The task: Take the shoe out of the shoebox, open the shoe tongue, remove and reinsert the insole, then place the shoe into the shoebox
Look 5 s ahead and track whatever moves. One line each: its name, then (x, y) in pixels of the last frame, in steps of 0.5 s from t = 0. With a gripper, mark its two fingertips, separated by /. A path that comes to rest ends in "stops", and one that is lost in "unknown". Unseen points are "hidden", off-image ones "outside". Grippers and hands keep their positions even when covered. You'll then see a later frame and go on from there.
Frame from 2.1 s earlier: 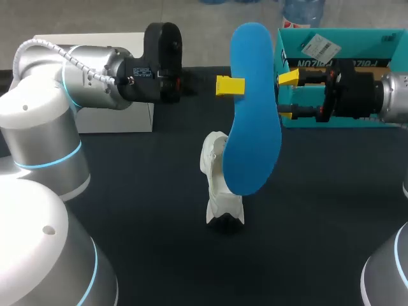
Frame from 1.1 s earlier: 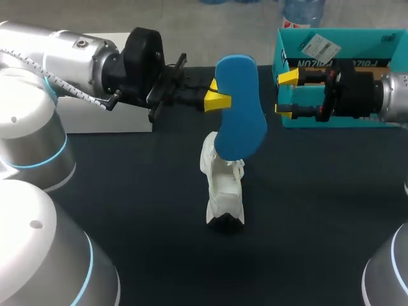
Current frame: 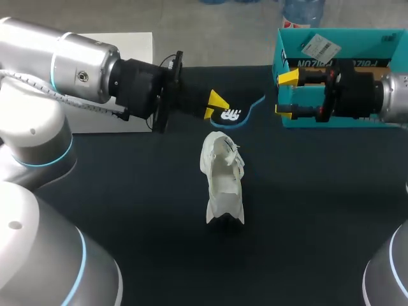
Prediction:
blue and black insole: (238, 108) (236, 115) (240, 122) (250, 122) (255, 121) (257, 120) (258, 119) (257, 121) (256, 123) stops
robot's left gripper: (228, 108)/(227, 110) (228, 121)/(227, 122) (235, 133)/(234, 134) (246, 134)/(245, 135) (253, 132)/(252, 133) (255, 131)/(255, 132) (255, 123)/(243, 136) (261, 98)/(235, 121) (260, 95)/(227, 112) (262, 95)/(225, 107) (268, 92)/(228, 104)
robot's right gripper: (278, 82)/(276, 107) (278, 82)/(276, 107) (277, 82)/(275, 108) (268, 83)/(266, 105) (266, 93)/(265, 102) (264, 99)/(264, 100) (265, 102)/(264, 103) (262, 104)/(262, 105) (261, 108)/(261, 109) (259, 109)/(259, 111) (258, 112)/(258, 113)

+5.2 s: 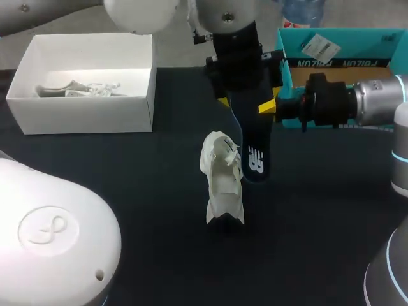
blue and black insole: (252, 124) (254, 124) (256, 124) (256, 124) (256, 125) (258, 127) (259, 129) (259, 130) (260, 132) (261, 133) (264, 126)
robot's left gripper: (271, 94)/(231, 103) (274, 94)/(232, 98) (275, 94)/(234, 98) (274, 94)/(233, 98) (277, 94)/(236, 99) (270, 83)/(230, 95) (258, 75)/(223, 95) (252, 66)/(222, 93) (249, 66)/(223, 95) (248, 66)/(223, 96) (236, 60)/(219, 93)
robot's right gripper: (259, 111)/(259, 113) (260, 111)/(260, 112) (262, 111)/(262, 113) (262, 112)/(262, 113) (262, 111)/(262, 112) (264, 110)/(264, 111) (265, 109)/(265, 110) (265, 110)/(265, 111) (267, 111)/(267, 113) (267, 114)/(267, 115) (270, 107)/(270, 109)

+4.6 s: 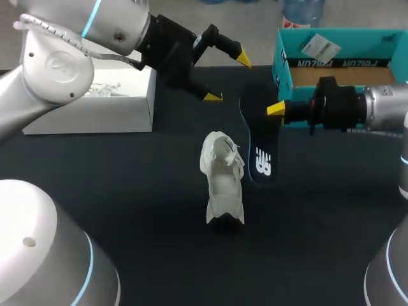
blue and black insole: (261, 133) (265, 124) (266, 116) (261, 113) (257, 114) (253, 114) (250, 113) (247, 112) (245, 112) (242, 110) (242, 112)
robot's left gripper: (248, 65)/(223, 95) (234, 63)/(219, 96) (237, 72)/(227, 104) (248, 84)/(244, 107) (255, 94)/(253, 108) (256, 103)/(256, 106) (252, 102)/(252, 104) (246, 100)/(245, 103) (245, 100)/(245, 103) (241, 99)/(241, 102) (241, 101)/(241, 104)
robot's right gripper: (268, 113)/(268, 114) (272, 105)/(271, 107) (273, 96)/(273, 97) (266, 94)/(266, 95) (262, 95)/(262, 97) (261, 96)/(261, 97) (265, 92)/(264, 104) (290, 94)/(291, 121) (297, 95)/(298, 122) (323, 111)/(326, 139) (362, 111)/(367, 140)

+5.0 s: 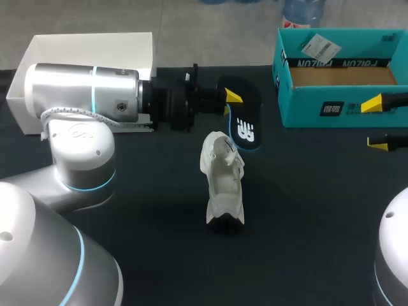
blue and black insole: (242, 112) (240, 111) (240, 110) (238, 107) (236, 99) (230, 122) (224, 144) (219, 162) (215, 172) (218, 177) (222, 178)
robot's left gripper: (241, 101)/(241, 104) (239, 100)/(239, 102) (240, 100)/(240, 103) (234, 100)/(233, 103) (231, 98)/(231, 101) (231, 98)/(231, 101) (228, 129)/(227, 132) (215, 169)/(214, 172) (214, 171)/(213, 174) (217, 172)/(216, 175) (221, 175)/(220, 177)
robot's right gripper: (362, 111)/(367, 140) (388, 108)/(394, 138) stops

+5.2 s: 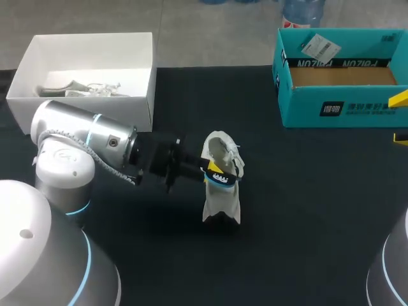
blue and black insole: (222, 178) (219, 173) (213, 178) (221, 178) (222, 178) (223, 178) (224, 180) (224, 184) (225, 183) (227, 179) (226, 179)
robot's left gripper: (222, 175)/(221, 177) (220, 168)/(219, 171) (211, 173)/(211, 175) (218, 174)/(218, 176) (220, 175)/(219, 178) (223, 169)/(223, 172) (225, 178)/(224, 181) (224, 181)/(223, 183) (222, 179)/(222, 182) (225, 175)/(225, 178) (226, 169)/(225, 182)

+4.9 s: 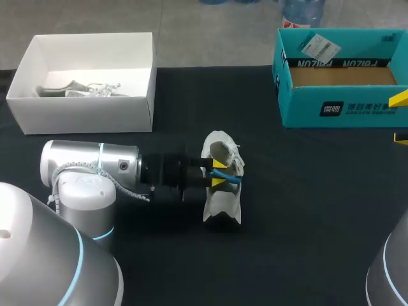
robot's left gripper: (226, 170)/(225, 178) (222, 180)/(221, 183) (222, 175)/(222, 177) (227, 167)/(226, 180) (223, 180)/(222, 184) (223, 175)/(223, 177) (229, 168)/(227, 183) (224, 180)/(223, 182) (227, 174)/(227, 176) (225, 169)/(223, 181) (222, 184)/(222, 185)

